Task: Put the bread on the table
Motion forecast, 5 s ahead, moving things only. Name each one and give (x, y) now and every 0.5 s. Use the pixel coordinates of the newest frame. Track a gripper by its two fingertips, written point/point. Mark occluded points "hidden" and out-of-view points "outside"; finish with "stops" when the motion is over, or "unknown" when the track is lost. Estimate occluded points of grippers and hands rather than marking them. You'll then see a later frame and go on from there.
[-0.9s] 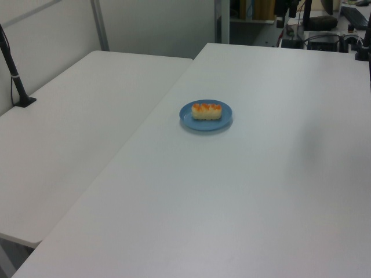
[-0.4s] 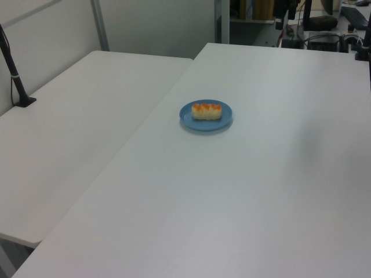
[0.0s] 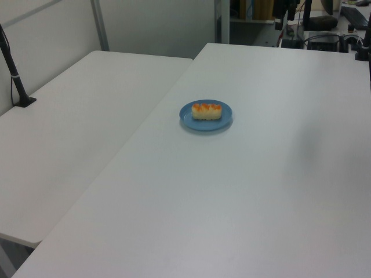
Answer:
orange-topped bread loaf: (207, 112) (207, 112) (207, 112) (207, 112) (207, 112) (206, 111) (207, 103) (252, 89) (265, 109) (259, 121) (258, 125)
gripper: (290, 21)/(279, 30) (289, 25)/(277, 34) (265, 41)/(253, 49) (233, 74)/(222, 83) (219, 97)/(210, 108) (216, 109)/(210, 116) (212, 105)/(210, 107) (258, 84)/(258, 86) (276, 107)/(275, 108) (266, 119)/(265, 121) (267, 115)/(261, 128)

